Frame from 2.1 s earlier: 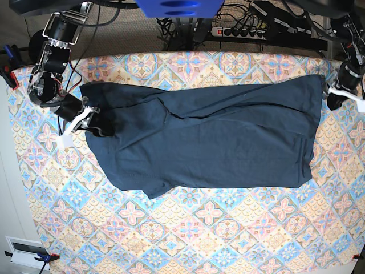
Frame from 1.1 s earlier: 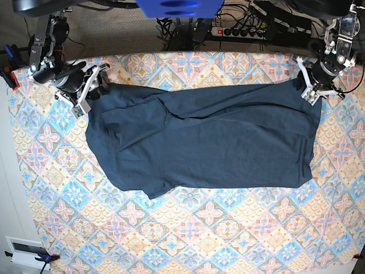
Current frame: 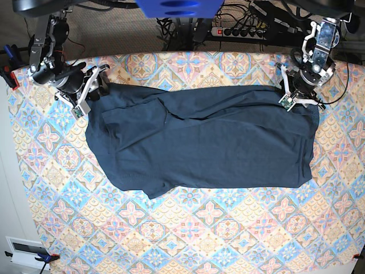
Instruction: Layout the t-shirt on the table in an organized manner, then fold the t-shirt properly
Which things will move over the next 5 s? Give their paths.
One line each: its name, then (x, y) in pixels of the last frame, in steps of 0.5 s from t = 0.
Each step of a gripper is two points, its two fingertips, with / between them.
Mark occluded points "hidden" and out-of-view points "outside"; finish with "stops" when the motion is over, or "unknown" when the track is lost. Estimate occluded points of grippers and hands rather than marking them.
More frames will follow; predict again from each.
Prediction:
dark blue t-shirt: (204, 138) (204, 137) (204, 137) (204, 137) (204, 138) (204, 137) (204, 136) (204, 136) (198, 132) (189, 128) (189, 128)
robot's left gripper: (294, 113)/(287, 107) (329, 94)/(321, 95) (316, 80)/(310, 83) (311, 87)/(307, 91) (307, 108)/(304, 112) (306, 106)/(305, 106) (318, 94)/(317, 95) (318, 95)/(318, 96) (318, 97)/(317, 97) (323, 91)/(323, 91) (311, 89)/(304, 94)
robot's right gripper: (96, 99)/(88, 102) (97, 99)/(89, 102) (97, 99)/(89, 103) (97, 99)/(89, 102) (97, 99)/(89, 102) (98, 80)/(90, 84) (90, 84)/(83, 84) (87, 95)/(77, 92) (83, 96)/(80, 95) (72, 84)/(71, 84) (72, 83)/(71, 82)

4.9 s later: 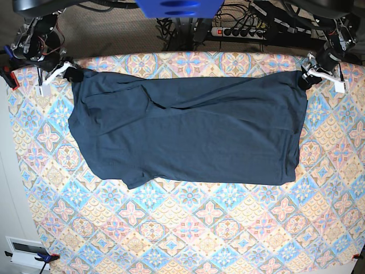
dark blue t-shirt: (189, 128) (189, 128) (194, 120) (198, 113) (201, 107) stops
robot's left gripper: (312, 90)/(305, 94) (303, 99)/(297, 105) (297, 101)/(297, 101) (319, 83)/(319, 84) (324, 76)/(322, 78) (350, 84)/(347, 87) (353, 130)/(348, 133) (322, 153)/(317, 155) (319, 154)/(314, 157) (324, 151)/(313, 156) (313, 150)/(304, 153)
robot's right gripper: (72, 83)/(71, 83) (72, 83)/(71, 82) (72, 82)/(71, 82) (73, 75)/(71, 74) (73, 74)/(69, 73) (63, 81)/(59, 81) (57, 92)/(53, 92) (58, 97)/(54, 97) (63, 99)/(58, 98) stops

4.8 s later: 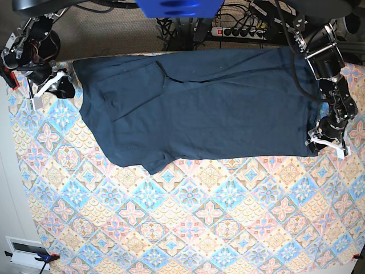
dark blue t-shirt: (201, 106) (200, 106) (200, 106) (200, 105) (200, 105) (200, 105) (200, 105) (199, 105) (198, 102) (198, 94) (196, 86)
robot's left gripper: (322, 149)/(311, 154) (307, 153)/(303, 154) (305, 148)/(304, 148) (306, 146)/(305, 146) (305, 141)/(304, 141) (305, 141)/(304, 141) (305, 141)/(304, 141) (305, 141)/(304, 141) (312, 141)/(312, 141) (318, 133)/(317, 133) (335, 116)/(335, 116)
robot's right gripper: (63, 98)/(59, 98) (63, 99)/(59, 98) (60, 118)/(55, 118) (84, 159)/(78, 160) (103, 154)/(94, 157) (103, 159)/(94, 161) (103, 158)/(95, 160) (99, 157)/(99, 157) (91, 151)/(90, 151) (71, 135)/(71, 135) (70, 114)/(69, 114)

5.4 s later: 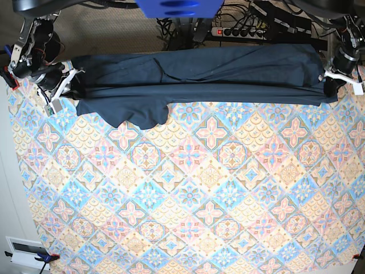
robot's left gripper: (333, 100)/(333, 100) (318, 89)/(317, 89) (317, 91)/(310, 93) (323, 96)/(316, 98) stops
robot's right gripper: (72, 102)/(72, 102) (75, 93)/(75, 94) (62, 103)/(56, 105) (84, 139)/(79, 142) (101, 118)/(91, 123) (105, 127)/(95, 132) (105, 125)/(105, 125) (103, 128)/(101, 129) (102, 123)/(93, 127) (99, 127)/(89, 131) (112, 124)/(102, 129)

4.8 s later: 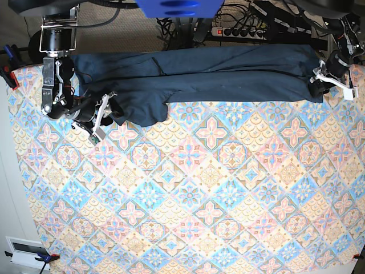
robot's left gripper: (323, 98)/(317, 100) (323, 98)/(317, 101) (323, 98)/(317, 101) (323, 101)/(317, 103) (322, 100)/(317, 103) (322, 101)/(317, 103) (322, 101)/(317, 103) (322, 101)/(317, 103) (333, 94)/(324, 96) (321, 88)/(311, 89) (313, 85)/(303, 85)
robot's right gripper: (112, 124)/(102, 129) (110, 121)/(104, 125) (118, 131)/(118, 131) (111, 107)/(111, 108) (112, 80)/(112, 80) (113, 70)/(113, 70) (98, 75)/(98, 75) (100, 70)/(97, 72) (99, 70)/(92, 74) (100, 73)/(93, 78) (101, 76)/(93, 81)

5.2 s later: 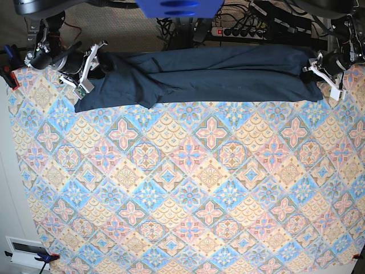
dark blue t-shirt: (197, 77) (205, 87) (202, 89) (197, 89) (189, 87) (182, 86) stops
robot's left gripper: (309, 85)/(303, 85) (312, 116)/(310, 116) (326, 130)/(325, 130) (290, 124)/(288, 124) (262, 121)/(261, 121) (236, 114)/(235, 114) (227, 121)/(221, 119) (281, 124)/(274, 122) (224, 96)/(217, 91) (207, 86)/(202, 79) (229, 126)/(223, 124)
robot's right gripper: (101, 76)/(93, 80) (100, 76)/(93, 81) (99, 81)/(91, 86) (91, 84)/(83, 88) (67, 89)/(59, 92) (68, 89)/(60, 92) (68, 89)/(60, 92) (87, 84)/(79, 87) (90, 83)/(83, 87) stops

